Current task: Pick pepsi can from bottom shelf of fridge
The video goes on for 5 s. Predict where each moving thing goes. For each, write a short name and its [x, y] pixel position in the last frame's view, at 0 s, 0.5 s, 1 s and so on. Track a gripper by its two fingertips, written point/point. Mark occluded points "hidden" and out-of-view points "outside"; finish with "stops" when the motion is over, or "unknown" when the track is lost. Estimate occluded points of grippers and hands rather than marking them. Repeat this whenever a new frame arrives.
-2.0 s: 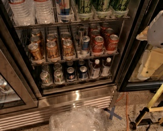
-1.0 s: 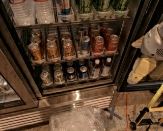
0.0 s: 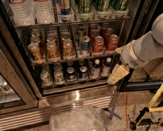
robot gripper: [108, 83]/[116, 50] [96, 84]/[106, 57] [84, 86]/[97, 63] [74, 86]/[89, 67] [67, 82]/[85, 68] [60, 83]/[78, 72] [52, 84]/[71, 77] [42, 93]/[64, 85] [40, 97]/[64, 88] [38, 100]/[64, 92] [37, 101]/[65, 92]

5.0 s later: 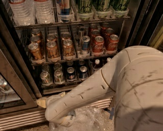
robot gripper: [37, 101]/[65, 92] [43, 99]/[69, 93] [50, 95]/[74, 91] [53, 92]/[76, 88] [51, 92]/[74, 85] [51, 91]/[74, 84] [53, 90]/[76, 84] [55, 88]/[78, 84] [59, 85]/[78, 82] [63, 82]/[77, 81] [66, 79]/[78, 78]

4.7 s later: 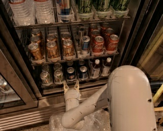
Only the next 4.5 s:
robot gripper: [65, 81]/[78, 80] [67, 78]/[79, 77] [67, 75]/[80, 74] [66, 74]/[80, 73] [66, 73]/[79, 72] [66, 72]/[78, 71] [66, 71]/[78, 70] [67, 71]/[78, 70] [67, 71]/[78, 71] [66, 72]/[78, 72]

